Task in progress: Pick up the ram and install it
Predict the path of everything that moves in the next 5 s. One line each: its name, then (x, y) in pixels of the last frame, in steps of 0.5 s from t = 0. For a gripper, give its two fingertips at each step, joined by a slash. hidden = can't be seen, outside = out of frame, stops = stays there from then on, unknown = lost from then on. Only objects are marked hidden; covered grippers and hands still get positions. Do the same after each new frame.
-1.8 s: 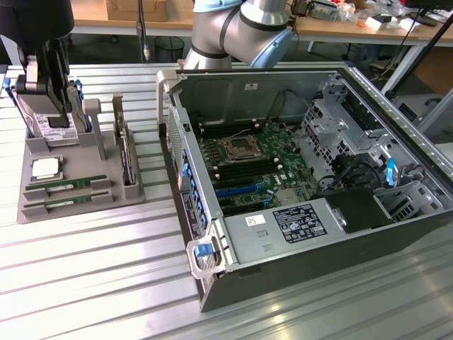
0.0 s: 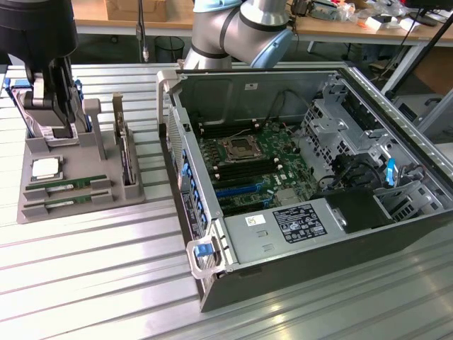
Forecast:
gripper: (67, 122)/(65, 135) (68, 124)/(66, 137) (69, 126)/(67, 139) (69, 128)/(68, 142) (70, 132)/(69, 145) (71, 134)/(70, 147) (72, 136)/(70, 149) (73, 138)/(71, 151) (73, 140)/(72, 153) (74, 143)/(73, 156) (75, 145)/(74, 158)

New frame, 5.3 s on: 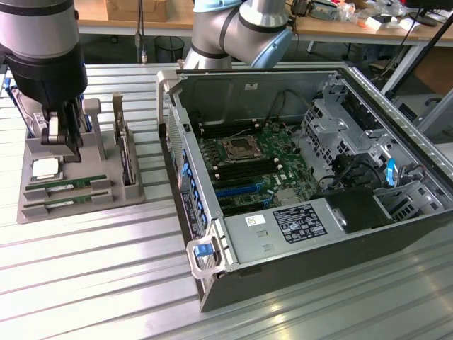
gripper: (76, 146)/(74, 159) (76, 148)/(75, 161) (77, 150)/(76, 163) (78, 153)/(76, 165) (78, 155)/(77, 168) (79, 156)/(78, 169) (80, 158)/(78, 171) (80, 160)/(79, 173) (81, 162)/(79, 175) (81, 164)/(80, 176) (81, 166)/(80, 178)

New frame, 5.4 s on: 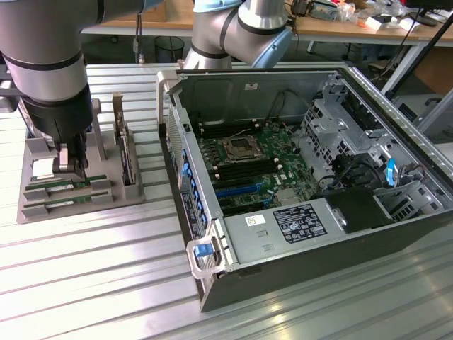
gripper: (82, 167)/(81, 180) (81, 168)/(80, 181) (79, 169)/(78, 182) (77, 174)/(77, 187) (77, 180)/(77, 193) (77, 185)/(77, 198) (75, 189)/(75, 202) (73, 190)/(74, 203) (71, 193)/(72, 205) (72, 193)/(72, 206) (72, 199)/(72, 200)

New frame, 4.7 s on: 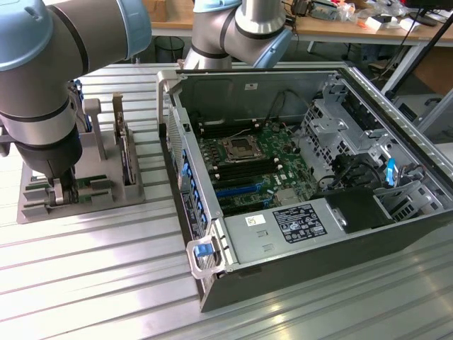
green RAM stick: (67, 201) (67, 201) (67, 201) (66, 201) (65, 199) (65, 197) (63, 195) (62, 193) (62, 191) (61, 189) (60, 187)
gripper: (72, 193)/(72, 206) (72, 199)/(72, 200) (72, 199)/(72, 200) (71, 198)/(72, 199) (71, 196)/(71, 197) (70, 194)/(70, 195) (69, 192)/(69, 193) (68, 191)/(68, 192) (68, 189)/(68, 190) (67, 187)/(67, 188) (66, 184)/(66, 186)

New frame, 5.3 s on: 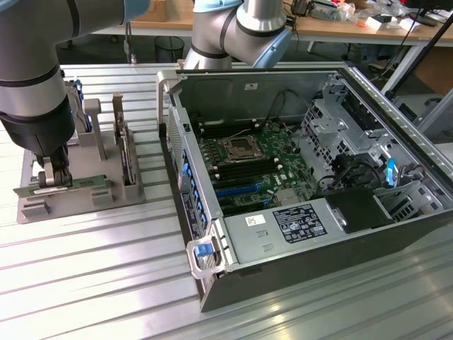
green RAM stick: (59, 186) (58, 183) (57, 180) (55, 177) (54, 174) (53, 171) (51, 168) (50, 166) (48, 163) (47, 161) (46, 159)
gripper: (65, 184)/(65, 185) (64, 181)/(64, 182) (63, 177)/(63, 179) (61, 173)/(61, 174) (59, 170)/(59, 171) (58, 167)/(58, 168) (57, 164)/(57, 166) (56, 162)/(56, 163) (56, 160)/(56, 161) stops

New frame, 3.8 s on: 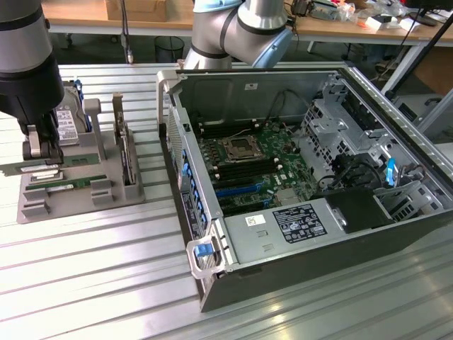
green RAM stick: (49, 164) (48, 162) (47, 159) (45, 157) (44, 155) (43, 152) (41, 147) (39, 142) (38, 139) (36, 136) (35, 134)
gripper: (56, 161)/(56, 162) (55, 159)/(55, 161) (55, 158)/(55, 160) (54, 156)/(54, 157) (52, 152)/(52, 153) (52, 149)/(52, 150) (50, 145)/(50, 146) (49, 140)/(49, 141) (47, 136)/(47, 137) (46, 133)/(46, 134) (45, 130)/(45, 131)

